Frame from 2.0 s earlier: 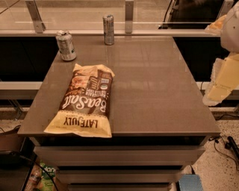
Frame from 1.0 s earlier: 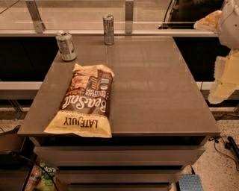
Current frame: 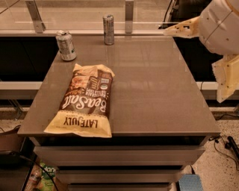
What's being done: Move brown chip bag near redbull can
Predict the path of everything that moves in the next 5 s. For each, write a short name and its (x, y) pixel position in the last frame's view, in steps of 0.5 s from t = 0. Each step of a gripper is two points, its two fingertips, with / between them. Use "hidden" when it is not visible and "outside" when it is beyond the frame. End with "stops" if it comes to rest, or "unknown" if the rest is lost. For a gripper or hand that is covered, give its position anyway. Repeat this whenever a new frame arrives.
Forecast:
robot gripper with yellow fingers: (164, 33)/(219, 102) (145, 43)/(211, 101) (128, 51)/(199, 100) (116, 59)/(184, 99) (108, 64)/(170, 101) (101, 68)/(161, 104) (96, 69)/(155, 106) (87, 69)/(145, 104) (77, 70)/(134, 101) (67, 73)/(125, 99) (57, 79)/(117, 100)

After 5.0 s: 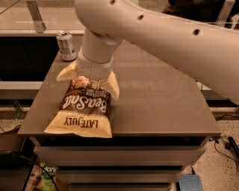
brown chip bag: (87, 98) (87, 98) (87, 98) (84, 98) (83, 98) (82, 97) (83, 96) (89, 88) (91, 83) (97, 72) (102, 61)
robot gripper with yellow fingers: (57, 79)/(117, 100) (52, 84)/(112, 99) (52, 90)/(110, 100) (60, 94)/(105, 102) (64, 96)/(103, 102) (65, 96)/(100, 101) (66, 95)/(100, 100) (76, 86)/(105, 91) (82, 78)/(106, 83) (89, 68)/(113, 73) (95, 57)/(118, 63)

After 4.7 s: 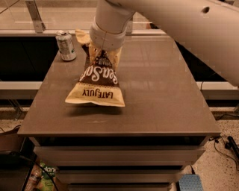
brown chip bag: (99, 69) (104, 58) (108, 47) (112, 36) (119, 30) (129, 30) (136, 29) (140, 31) (141, 37) (139, 38) (137, 40)
robot gripper with yellow fingers: (92, 65)/(115, 69) (97, 54)/(119, 59) (102, 43)/(123, 49) (106, 31)/(127, 39) (113, 25)/(133, 34) (123, 25)/(141, 34) (130, 25)/(147, 34) (134, 26)/(150, 35) (136, 32)/(151, 39) (133, 33)/(149, 40) (131, 35)/(146, 41)

